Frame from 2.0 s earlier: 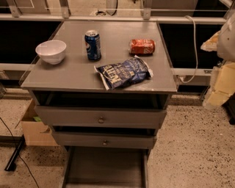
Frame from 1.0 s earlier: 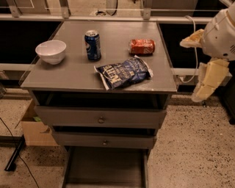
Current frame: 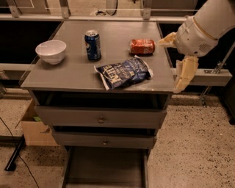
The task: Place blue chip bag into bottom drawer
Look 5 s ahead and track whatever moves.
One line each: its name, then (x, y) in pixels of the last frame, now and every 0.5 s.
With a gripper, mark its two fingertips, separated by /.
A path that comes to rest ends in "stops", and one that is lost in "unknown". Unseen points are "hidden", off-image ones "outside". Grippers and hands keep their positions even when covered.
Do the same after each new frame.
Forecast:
robot gripper: (157, 43)/(176, 91) (145, 44)/(169, 84) (141, 43)/(164, 81) (138, 43)/(160, 79) (137, 44)/(159, 78) (137, 42)/(158, 77) (134, 43)/(153, 78) (130, 45)/(147, 80) (126, 47)/(141, 82) (128, 54)/(143, 88) (128, 52)/(143, 86)

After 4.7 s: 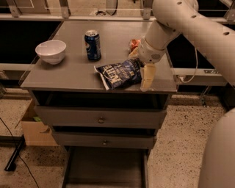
blue chip bag: (124, 73) (124, 73) (124, 73) (124, 72) (124, 71) (125, 70) (126, 69) (131, 63) (139, 53) (145, 50) (147, 56)
robot gripper: (129, 57)/(144, 90) (127, 49)/(142, 84) (125, 50)/(140, 85) (124, 55)/(136, 86) (125, 59)/(133, 80) (126, 63)/(130, 75) (127, 63)/(131, 73) (133, 58)/(136, 68) (142, 49)/(144, 60) (149, 47)/(150, 58) (151, 52)/(152, 64)

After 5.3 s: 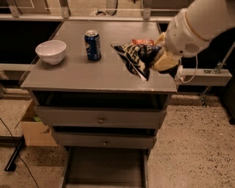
blue chip bag: (148, 60) (149, 83) (145, 101) (143, 105) (138, 115) (133, 125) (129, 135) (121, 144) (119, 147) (116, 151) (115, 158)
robot gripper: (153, 56)/(153, 68) (151, 79)/(152, 90) (148, 98)/(149, 108) (146, 102)/(147, 112) (142, 112)/(143, 122) (137, 122)/(138, 132) (131, 132)/(132, 141) (124, 141)/(125, 149) (121, 143)/(122, 152) (119, 148)/(119, 156) (117, 155)/(117, 163)

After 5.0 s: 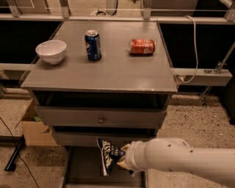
blue chip bag: (115, 158) (111, 162) (107, 166) (104, 169) (102, 171) (100, 173) (99, 174) (101, 174) (104, 173) (106, 172) (106, 172)
robot gripper: (117, 155)/(117, 163) (113, 160)/(113, 168) (108, 164)/(108, 172) (105, 168)/(104, 175) (104, 169)/(103, 177) (101, 171)/(100, 178) (101, 172)/(99, 179) (103, 172)/(101, 179) (105, 171)/(104, 178) stops

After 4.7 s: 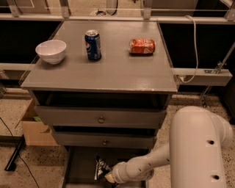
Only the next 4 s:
blue chip bag: (106, 171) (106, 172) (106, 172) (105, 173) (104, 174) (103, 174) stops
robot gripper: (106, 170)/(105, 176) (106, 170)/(105, 176) (106, 171)/(104, 177) (105, 171)/(104, 177) (104, 171)/(102, 177) (103, 172)/(101, 178) (102, 173)/(100, 178) stops

